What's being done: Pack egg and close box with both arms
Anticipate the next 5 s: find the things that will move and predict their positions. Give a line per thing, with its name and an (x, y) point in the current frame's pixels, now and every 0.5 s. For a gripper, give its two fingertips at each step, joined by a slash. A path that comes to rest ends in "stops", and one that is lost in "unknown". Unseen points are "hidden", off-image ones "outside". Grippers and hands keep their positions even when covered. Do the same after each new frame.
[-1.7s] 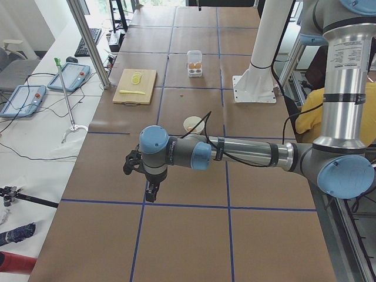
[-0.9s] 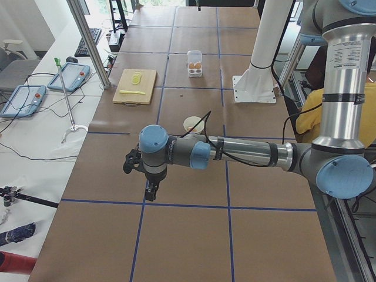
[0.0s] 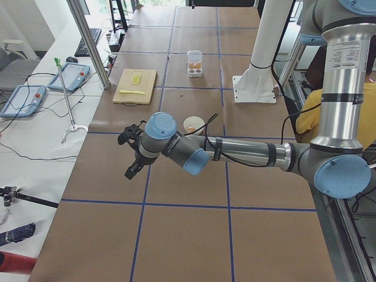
robot's left gripper: (132, 176)/(146, 161) (135, 151)/(153, 141) (155, 135)/(170, 124) (171, 126)/(181, 114) (183, 126)/(191, 114) (188, 129)/(194, 120) (188, 129)/(193, 120) (188, 130)/(193, 121) (189, 130)/(194, 121) (191, 131)/(196, 123) (192, 131)/(197, 124)

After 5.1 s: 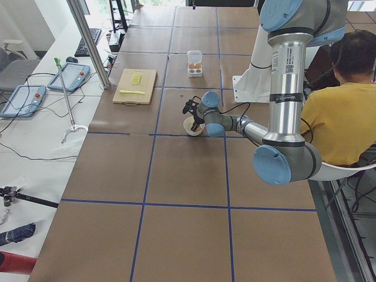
brown egg: (198, 129) (192, 112) (186, 96) (187, 83) (191, 71) (194, 66) (195, 64) (196, 67) (198, 69) stops
robot's left gripper: (192, 131)/(196, 124) (191, 123)/(195, 118) (181, 99)/(186, 95) (181, 76)/(188, 73) (191, 68)/(197, 66) (195, 64)/(201, 62) (195, 63)/(200, 61) (194, 63)/(200, 61) stops

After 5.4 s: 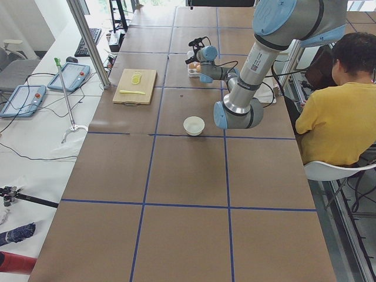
robot's left gripper: (187, 62)/(199, 57) (174, 73)/(185, 67) (146, 88)/(160, 85) (122, 134)/(140, 128) (125, 196)/(140, 181) (152, 219)/(160, 197) (151, 216)/(160, 194) (149, 213)/(158, 191) stops
robot's right gripper: (192, 11)/(189, 5) (192, 11)/(190, 5) (192, 10)/(190, 5) (192, 10)/(190, 5) (191, 9)/(190, 5) (192, 15)/(191, 12) (195, 32)/(195, 32) (197, 49)/(197, 49) (195, 59)/(195, 59) (192, 57)/(192, 57) (185, 48)/(185, 48)

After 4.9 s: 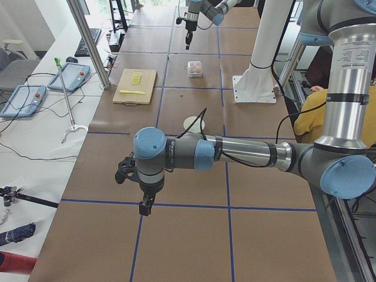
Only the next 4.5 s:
robot's left gripper: (148, 212)/(157, 190) (149, 212)/(158, 190) (148, 211)/(157, 190) (147, 211)/(157, 190) (148, 212)/(158, 191) (149, 213)/(158, 191) (151, 214)/(160, 192) (157, 215)/(166, 193) (159, 213)/(168, 192) (159, 211)/(168, 191)
robot's right gripper: (187, 51)/(187, 51) (182, 38)/(182, 38) (186, 21)/(185, 19) (193, 10)/(192, 4) (196, 6)/(197, 1) stops

